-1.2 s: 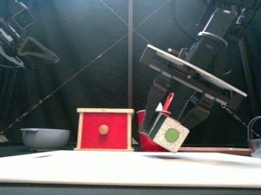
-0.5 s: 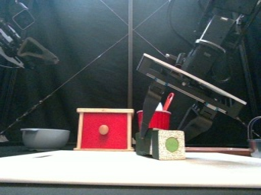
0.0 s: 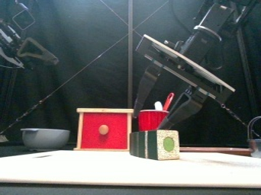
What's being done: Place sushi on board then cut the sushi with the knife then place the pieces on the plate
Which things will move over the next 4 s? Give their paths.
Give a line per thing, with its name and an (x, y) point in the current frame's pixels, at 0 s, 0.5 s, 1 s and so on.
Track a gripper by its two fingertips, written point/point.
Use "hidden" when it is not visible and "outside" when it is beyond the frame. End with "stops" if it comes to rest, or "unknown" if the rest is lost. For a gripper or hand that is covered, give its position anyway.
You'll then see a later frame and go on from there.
robot's left gripper: (56, 59)/(56, 58) (55, 59)/(55, 59) (55, 59)/(55, 59) (57, 61)/(57, 61) (59, 64)/(59, 63) stops
robot's right gripper: (139, 110)/(167, 127) (137, 67)/(155, 87) (147, 48)/(154, 67) (162, 51)/(165, 66) (165, 73)/(168, 86) (163, 85)/(167, 96) (160, 91)/(165, 102) (163, 96)/(167, 107) (163, 100)/(167, 110)

